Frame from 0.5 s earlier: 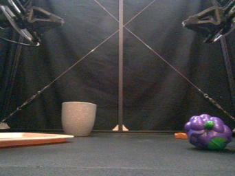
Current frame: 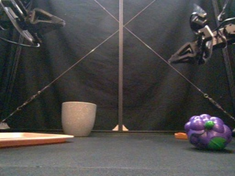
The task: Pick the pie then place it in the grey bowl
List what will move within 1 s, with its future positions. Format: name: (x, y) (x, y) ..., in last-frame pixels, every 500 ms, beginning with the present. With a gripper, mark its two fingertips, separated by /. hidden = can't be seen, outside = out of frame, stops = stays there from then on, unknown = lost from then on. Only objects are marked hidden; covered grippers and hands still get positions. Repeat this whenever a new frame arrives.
right gripper: (169, 61)/(170, 62) (174, 97)/(170, 87) (187, 126)/(182, 123)

